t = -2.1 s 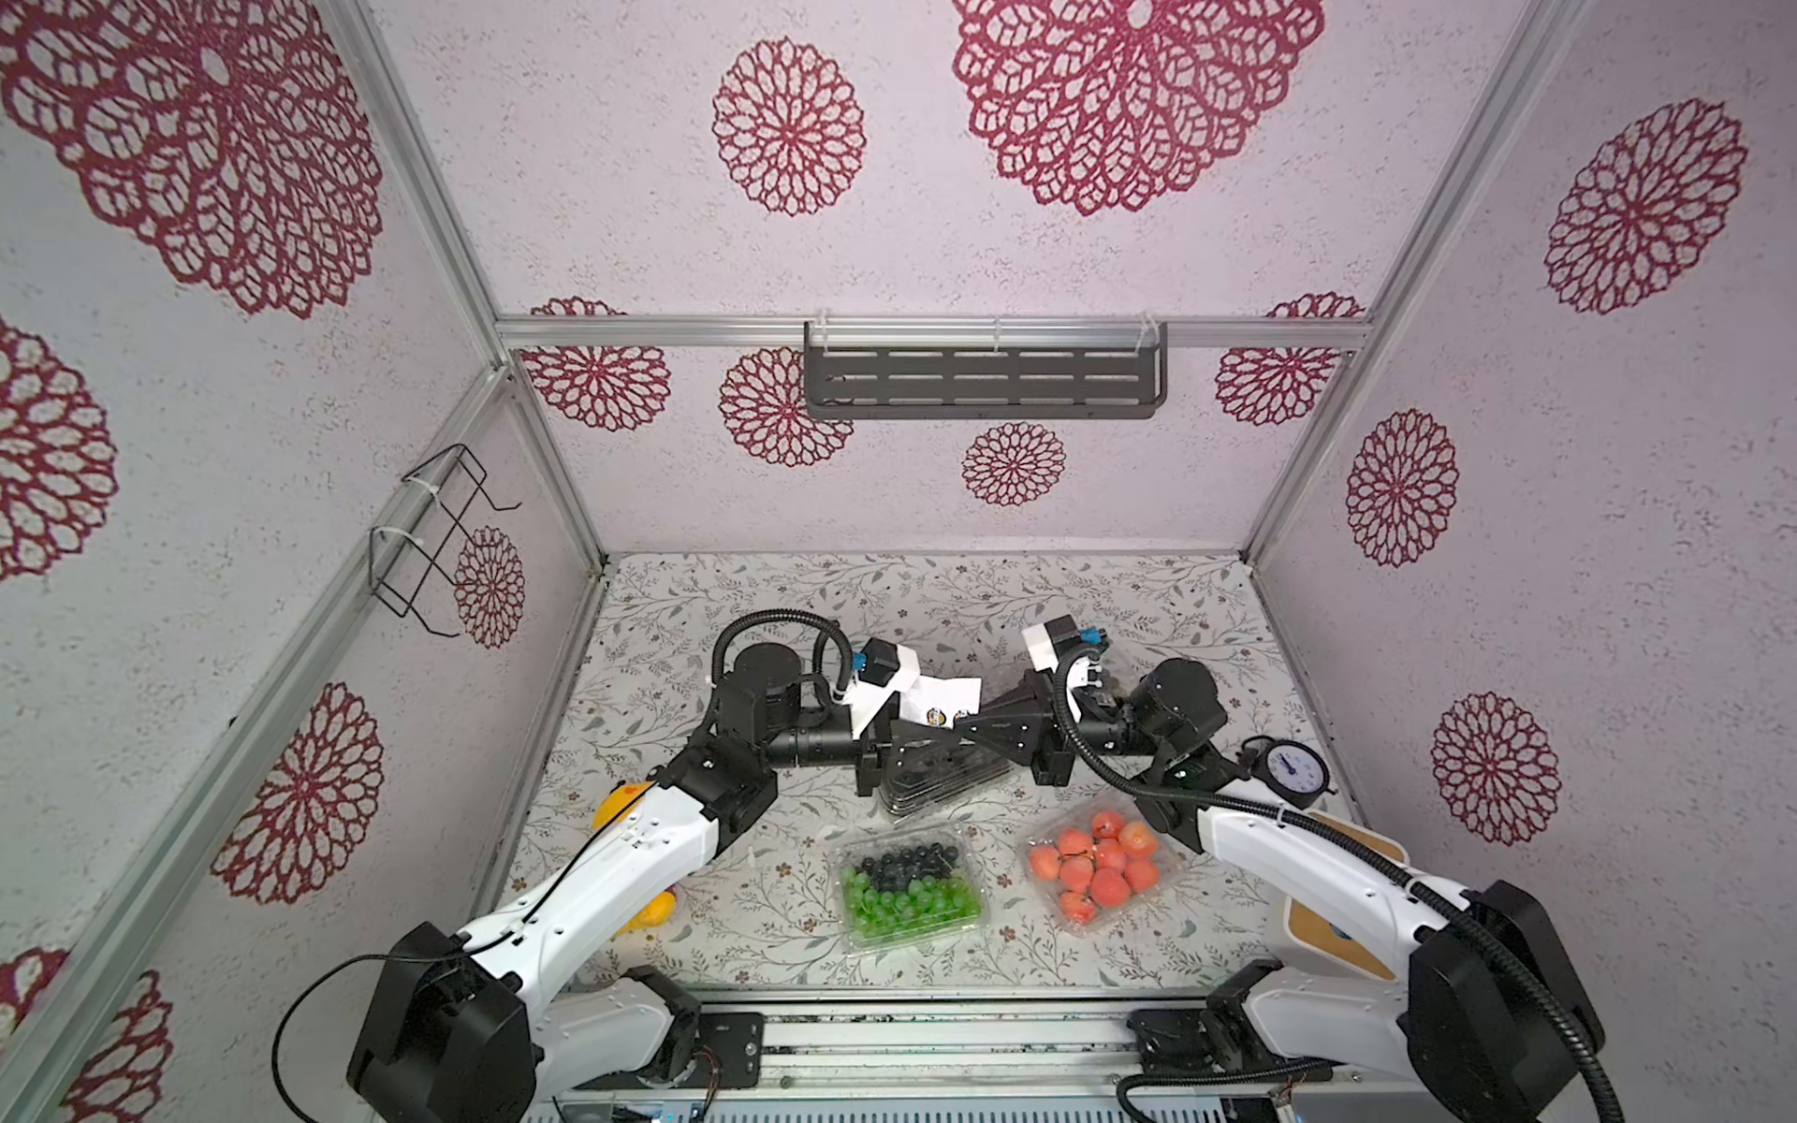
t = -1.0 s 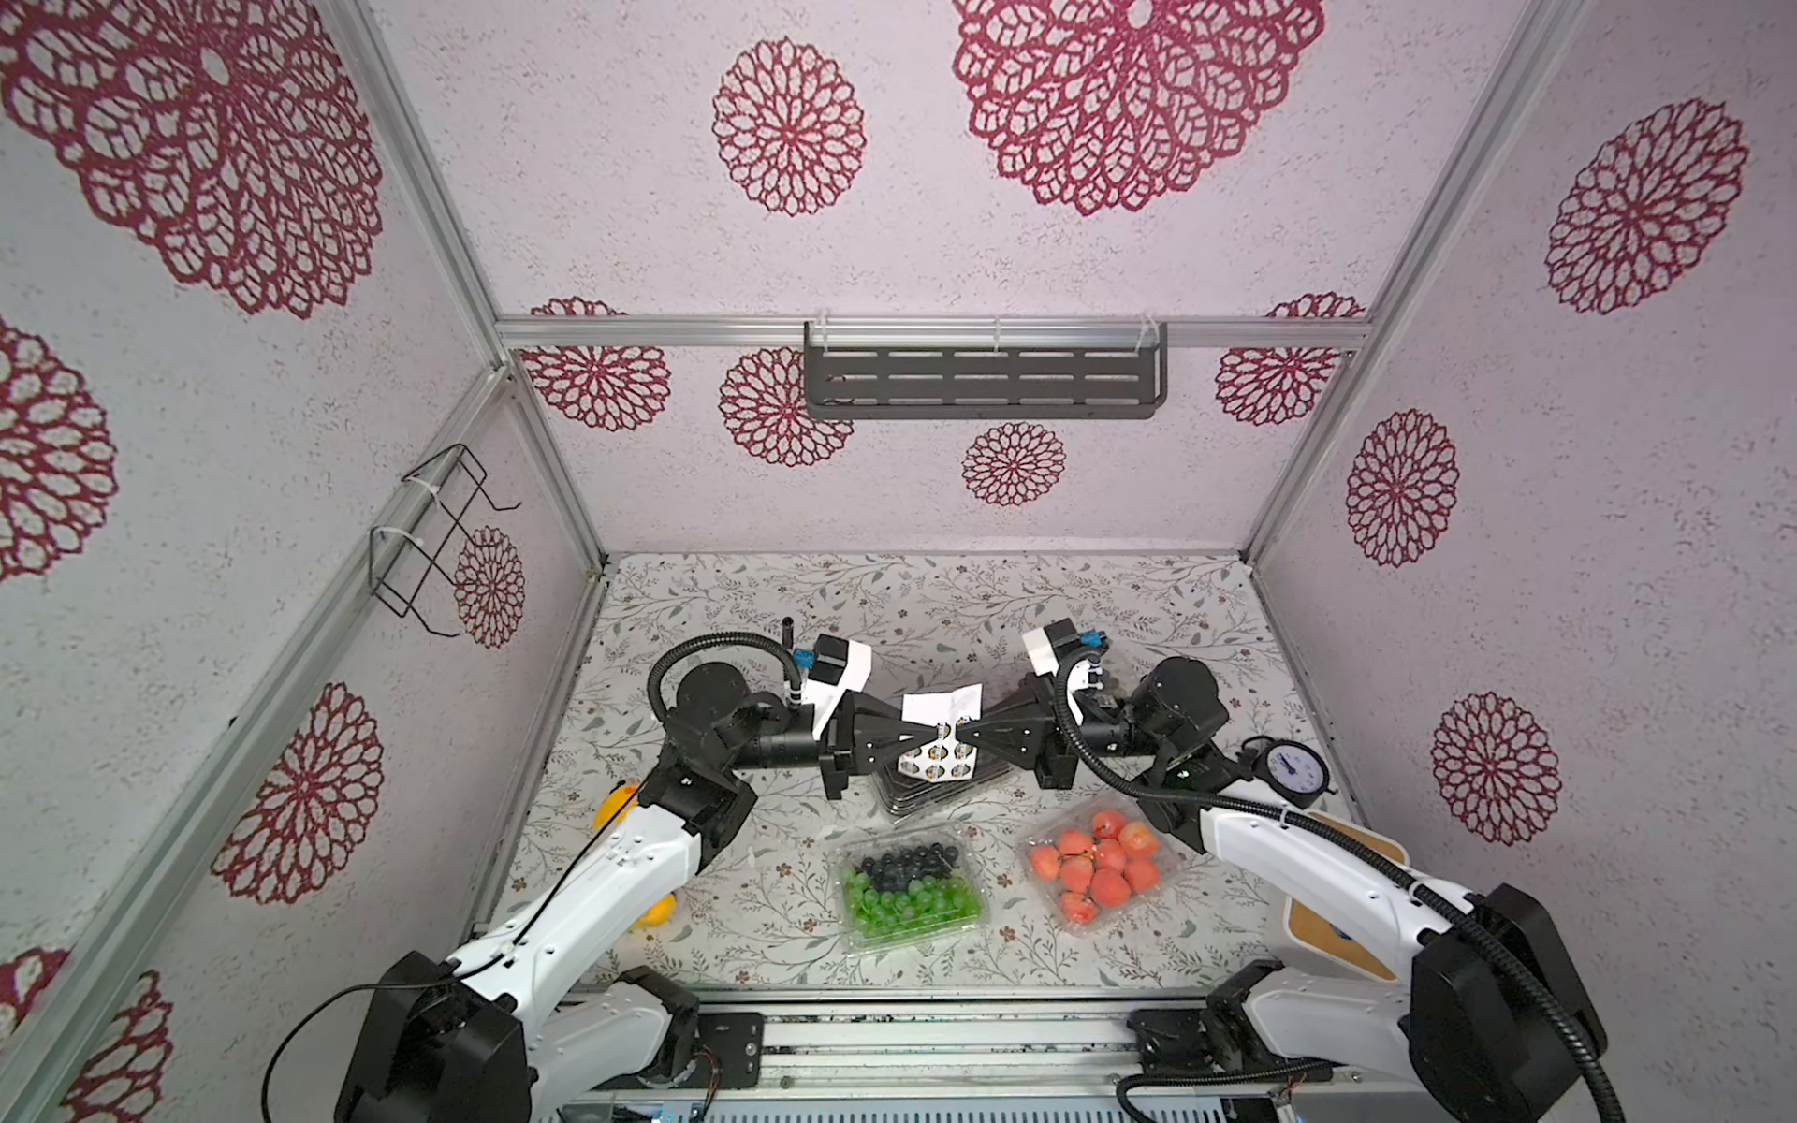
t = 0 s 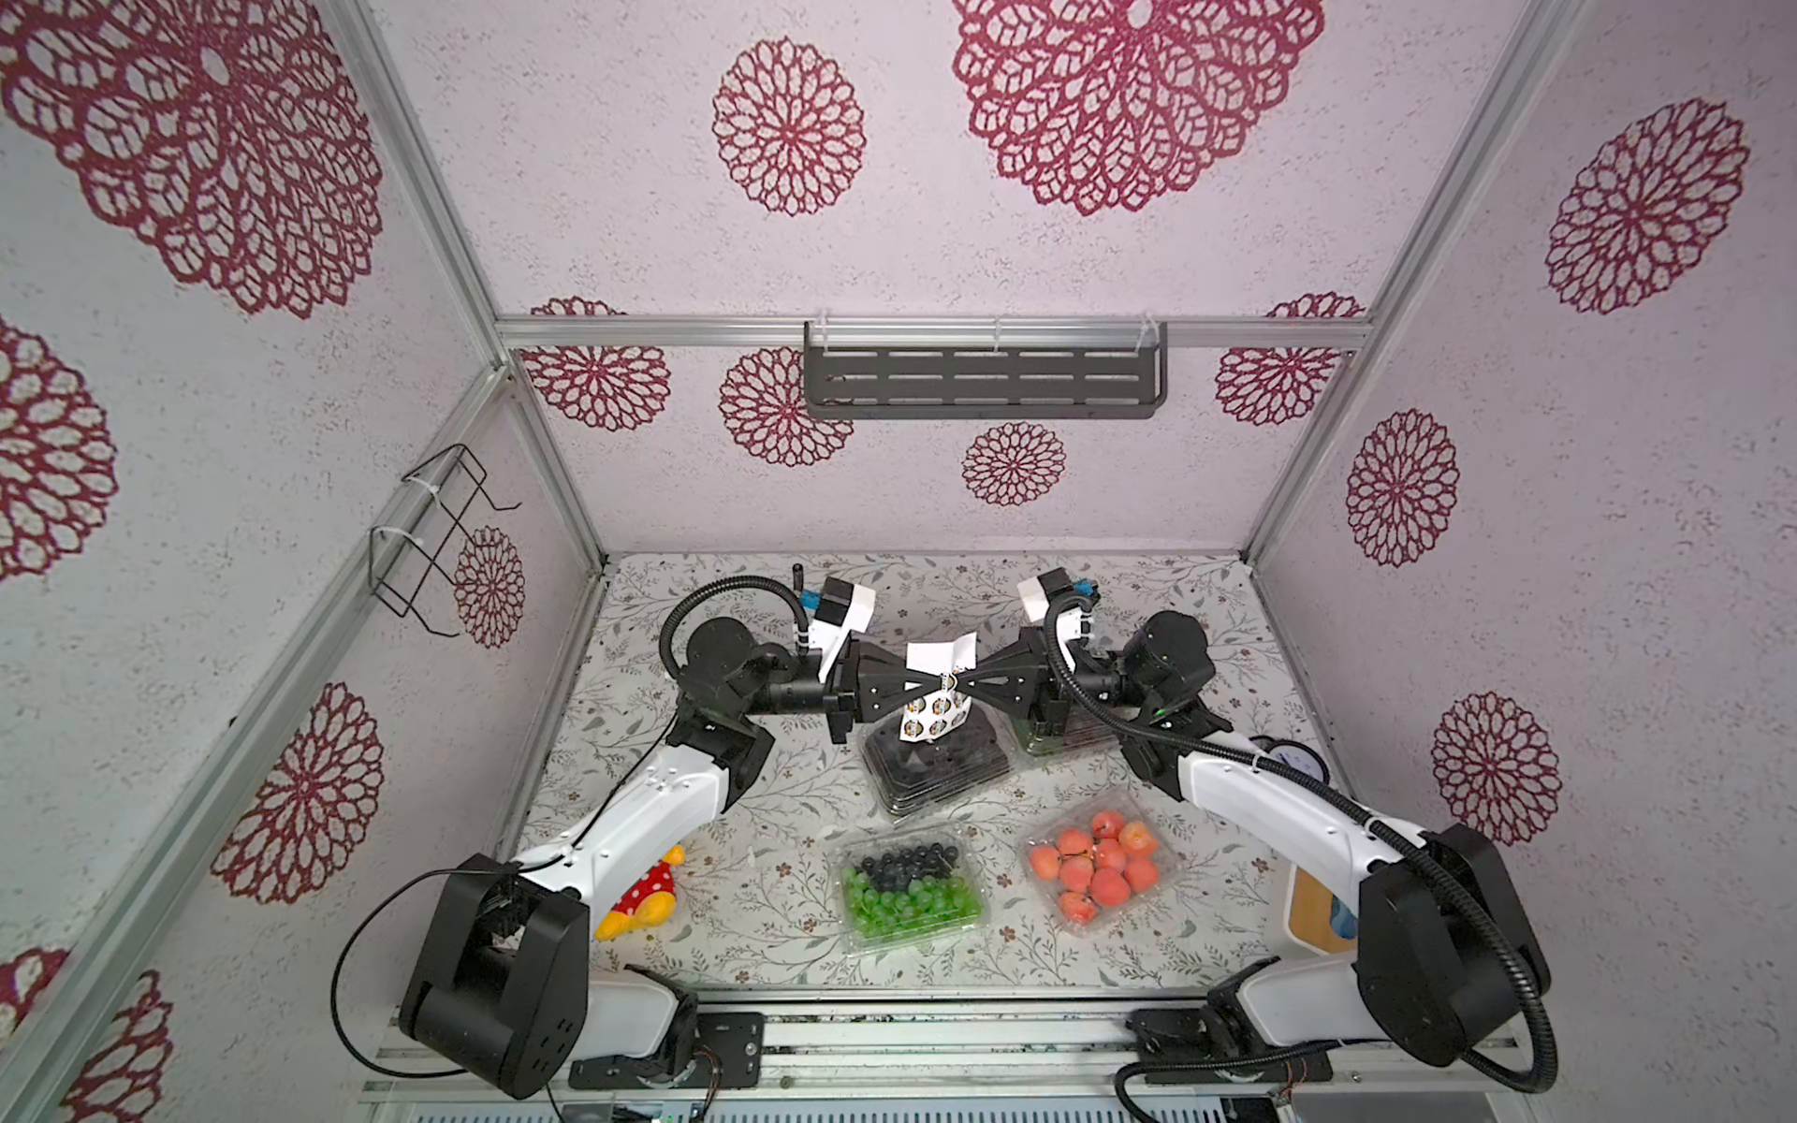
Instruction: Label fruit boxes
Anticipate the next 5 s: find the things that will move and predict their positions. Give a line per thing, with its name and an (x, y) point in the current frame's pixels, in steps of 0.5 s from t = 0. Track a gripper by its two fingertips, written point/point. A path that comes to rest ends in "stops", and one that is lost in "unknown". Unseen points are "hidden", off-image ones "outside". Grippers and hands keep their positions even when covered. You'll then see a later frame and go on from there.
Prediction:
white sticker sheet: (938, 691) (939, 688) (941, 685) (935, 682) (935, 679) (923, 654) (921, 646) (920, 647) (919, 648) (918, 649) (927, 637)
round fruit sticker: (957, 702) (959, 700) (960, 699) (955, 696) (955, 693) (943, 670) (941, 665) (940, 664) (939, 662) (938, 660) (942, 642)
robot's left gripper: (937, 677)/(937, 679) (936, 678)/(936, 680) (934, 677)/(934, 678) (934, 679)/(934, 681) (930, 672)/(930, 673) (919, 643)/(920, 644) (917, 638)/(917, 640) (917, 639)/(917, 640) (918, 642)/(919, 643) (919, 643)/(919, 644) (918, 635)/(929, 661)
robot's right gripper: (952, 682)/(952, 681) (952, 682)/(949, 672) (948, 680)/(944, 666) (943, 675)/(938, 655) (947, 672)/(943, 648) (950, 677)/(960, 648) (934, 646)/(957, 624) (936, 655)/(949, 637) (926, 647)/(936, 635) (931, 640)/(931, 640) (941, 627)/(942, 626)

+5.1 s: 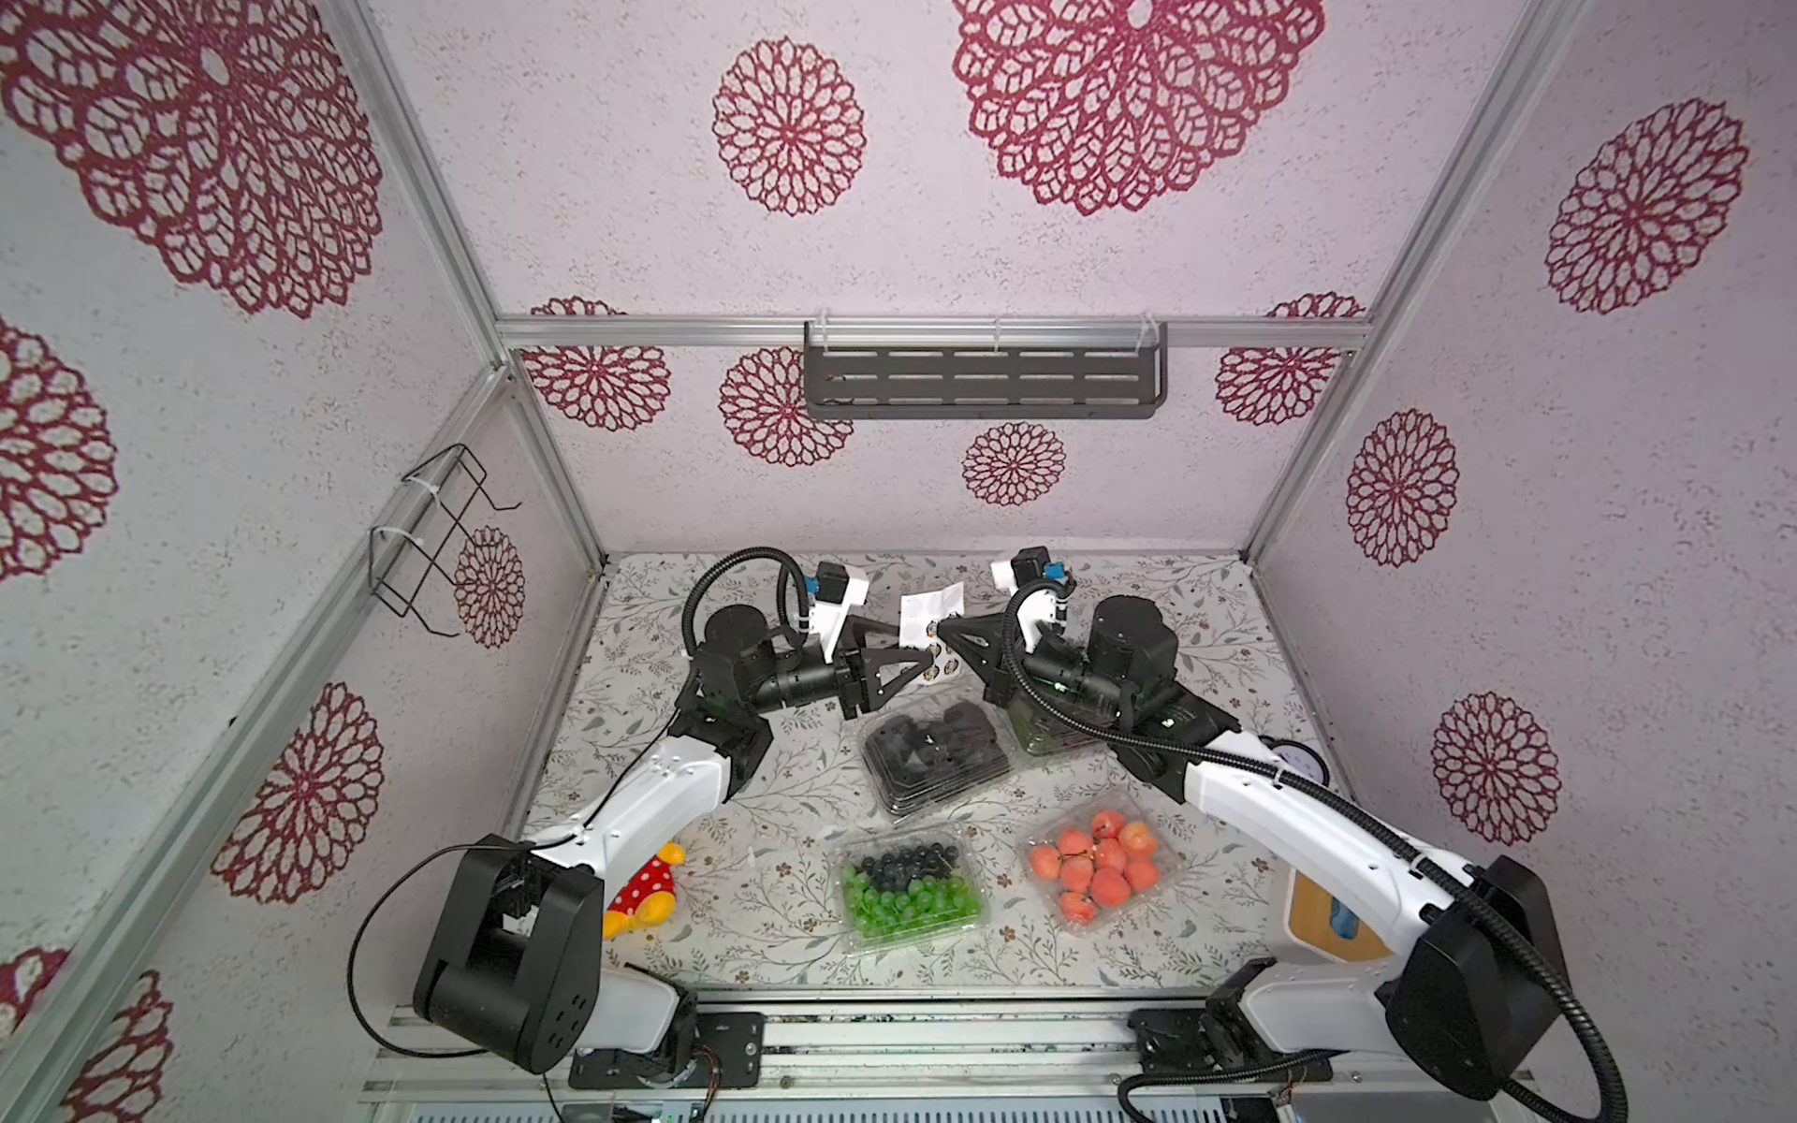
white sticker sheet: (929, 634) (929, 623) (927, 607) (916, 618) (897, 647) (879, 677) (874, 681) stops
round fruit sticker: (943, 637) (938, 632) (932, 634) (929, 658) (928, 698) (927, 738) (929, 741) hidden hidden (935, 738) (935, 738)
robot's left gripper: (918, 636)/(930, 659) (925, 645)/(926, 647) (927, 637)/(928, 638) (893, 618)/(894, 618) (861, 662)/(862, 662) (883, 698)/(884, 698) (879, 704)/(881, 704) stops
robot's right gripper: (940, 628)/(940, 627) (936, 627)/(936, 626) (932, 628)/(932, 627) (947, 642)/(947, 642) (958, 705)/(959, 706) (941, 719)/(942, 719) (938, 729)/(939, 730) (941, 736)/(942, 737) (932, 736)/(949, 743) (935, 729)/(953, 733) (937, 724)/(938, 724)

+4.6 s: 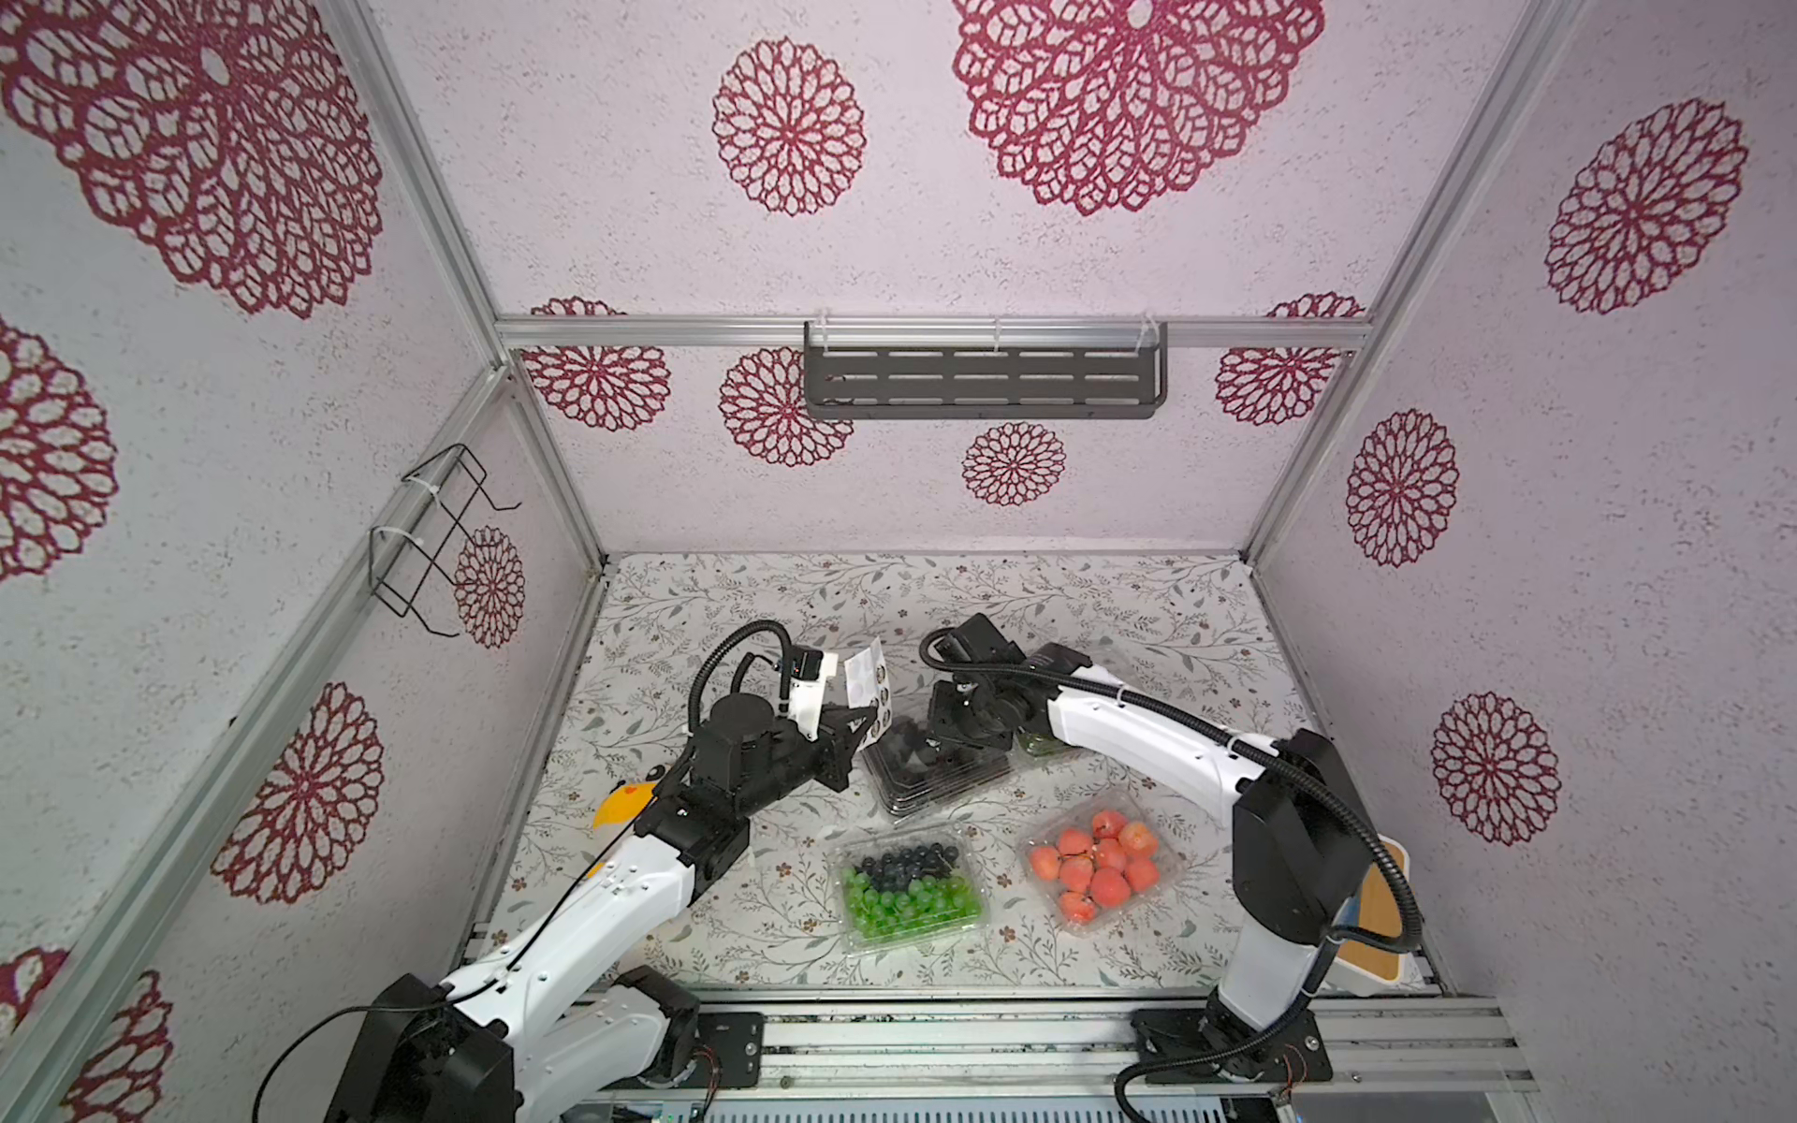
white sticker sheet: (868, 691) (868, 691) (823, 696) (788, 752) (796, 778) (793, 788) (787, 793) stops
robot's left gripper: (872, 712)/(873, 713) (871, 712)/(872, 712) (836, 719)/(837, 719) (803, 789)/(807, 787) (743, 801)/(802, 765) (768, 782)/(829, 757) (762, 788)/(817, 765) (740, 804)/(804, 782) (745, 827)/(811, 802) (751, 812)/(809, 786) (752, 813)/(793, 794)
robot's right gripper: (941, 728)/(945, 729) (934, 727)/(935, 727) (936, 738)/(937, 739) (934, 663)/(934, 663) (935, 663)/(936, 663) (941, 661)/(942, 661) (946, 661)/(947, 661) (954, 661)/(955, 661) stops

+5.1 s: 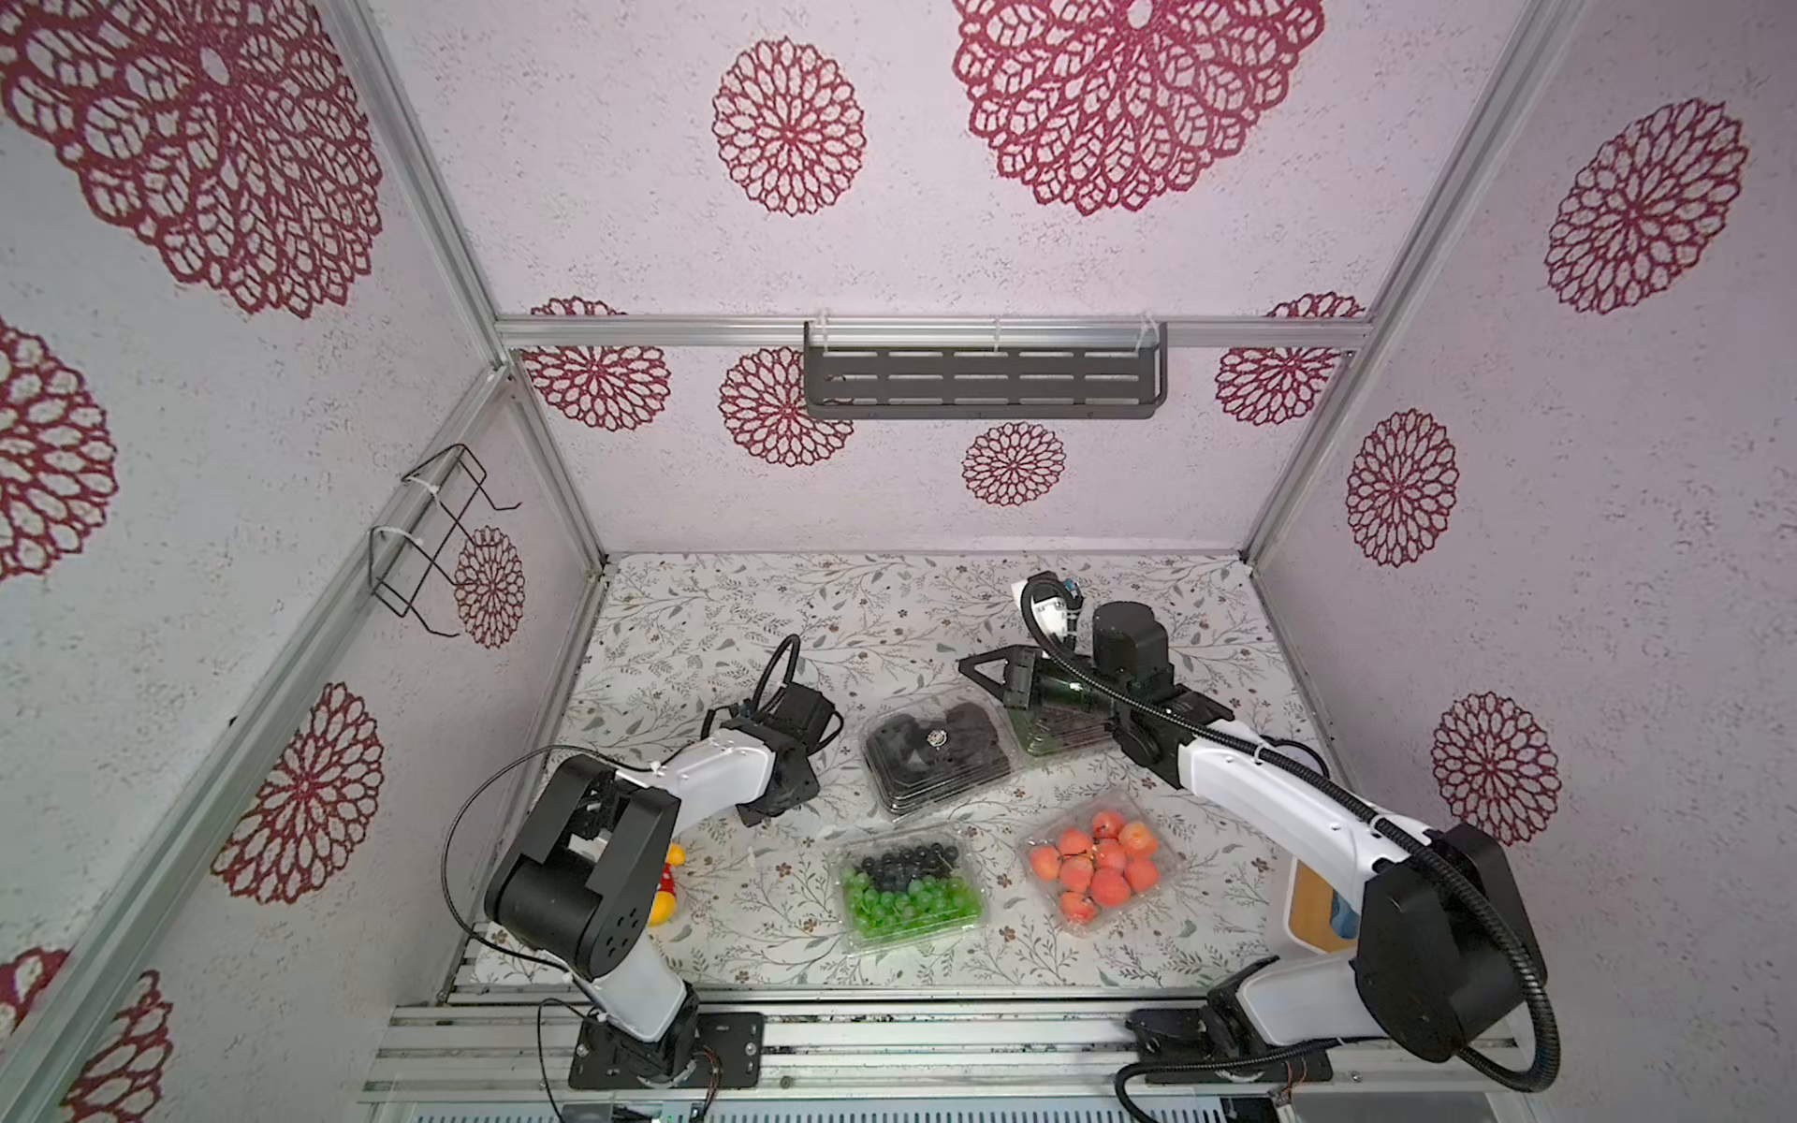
white sticker sheet: (775, 795) (778, 783) (796, 747) (847, 702) (891, 703) (899, 705) (904, 709) (909, 707) (914, 706) (918, 716) (922, 726)
robot's left gripper: (754, 811)/(788, 795) (770, 797)/(785, 790) (786, 774)/(794, 771) (859, 715)/(867, 717) (893, 714)/(901, 717) (903, 715)/(910, 718) (903, 717)/(910, 721) (910, 720)/(918, 724) (878, 689)/(926, 724) (920, 691)/(938, 744) (946, 708)/(950, 719)
robot's right gripper: (962, 665)/(962, 665) (942, 672)/(942, 672) (926, 676)/(927, 675) (912, 665)/(915, 663) (921, 684)/(923, 679) (918, 681)/(918, 675) (928, 682)/(928, 673) (923, 680)/(923, 679) (942, 683)/(942, 682) (961, 712)/(961, 712) (959, 706)/(959, 705)

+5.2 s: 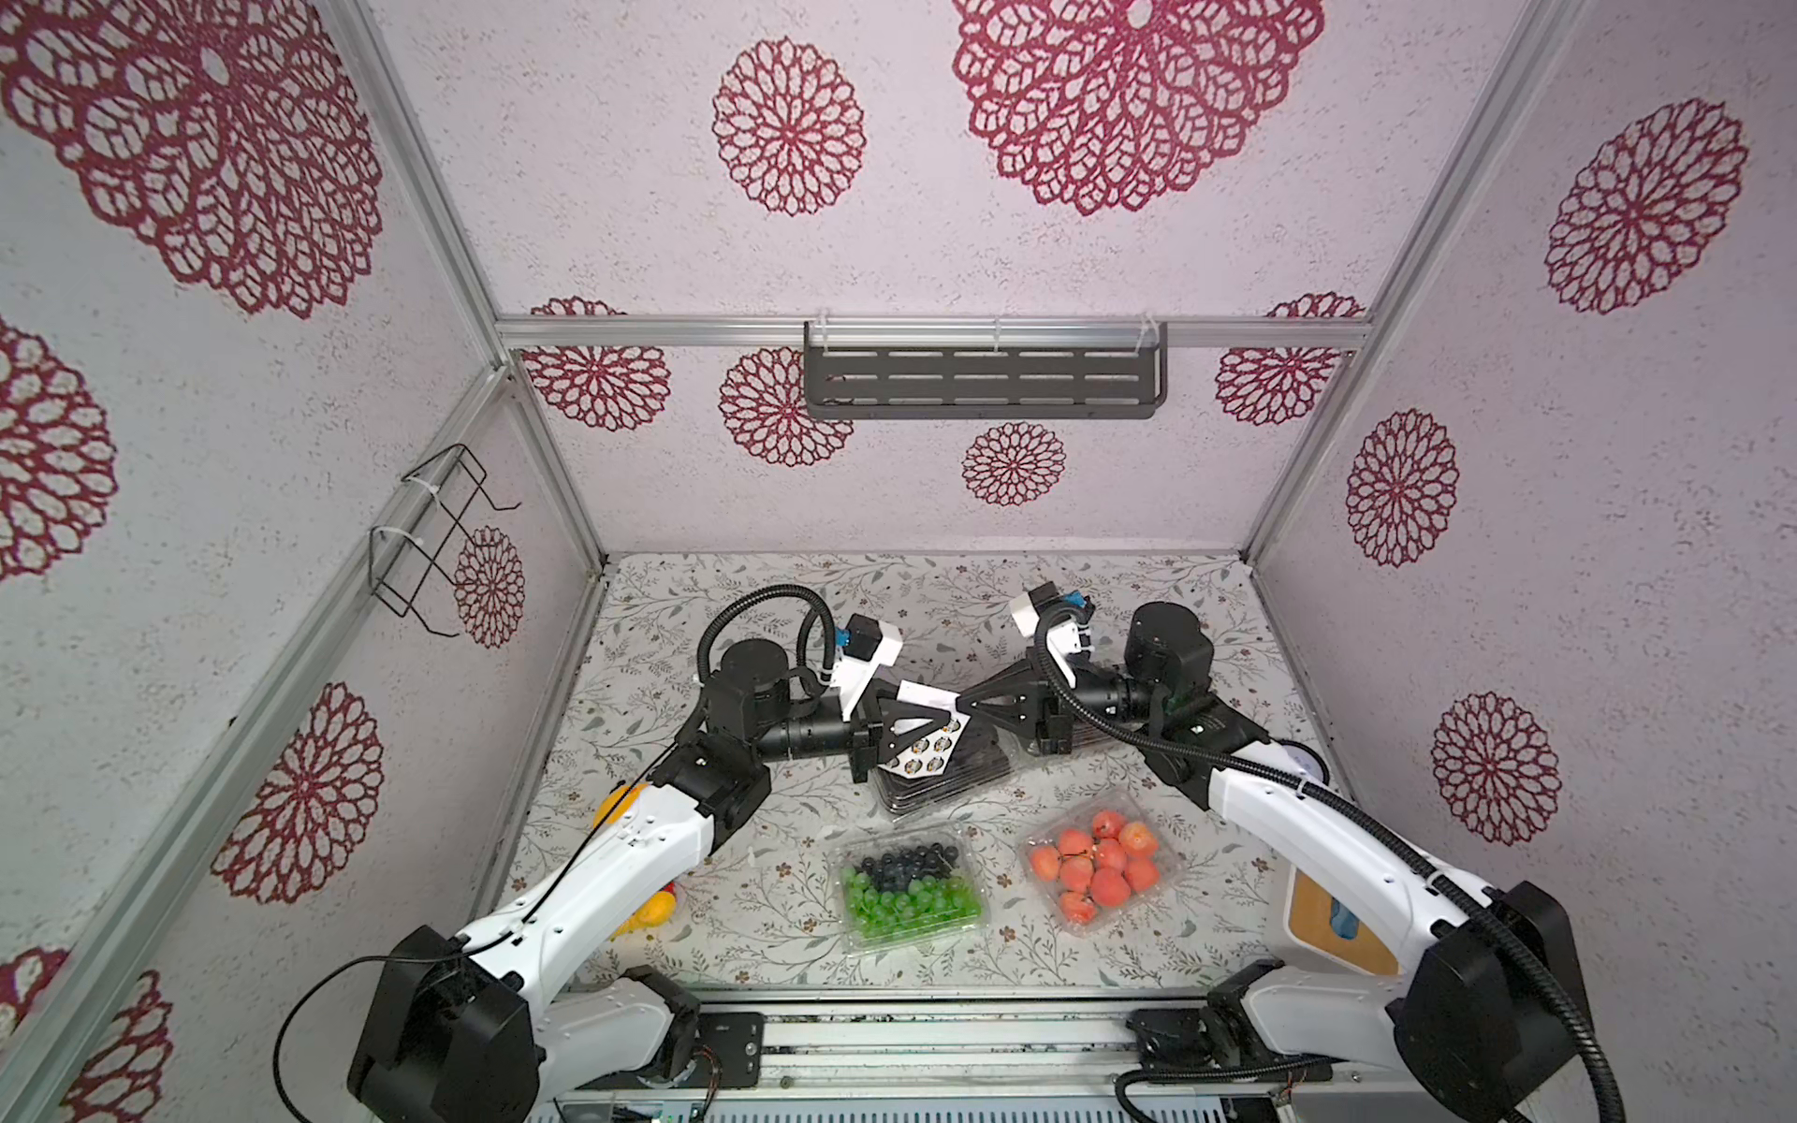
robot's right gripper: (958, 703)/(958, 702) (961, 713)/(960, 703) (959, 721)/(956, 708) (954, 720)/(951, 711) (950, 729)/(945, 717) (944, 720)/(944, 719) (940, 724)/(940, 723) (942, 735)/(942, 734) (944, 742)/(943, 741) (952, 735)/(950, 729) (967, 757)/(959, 734)

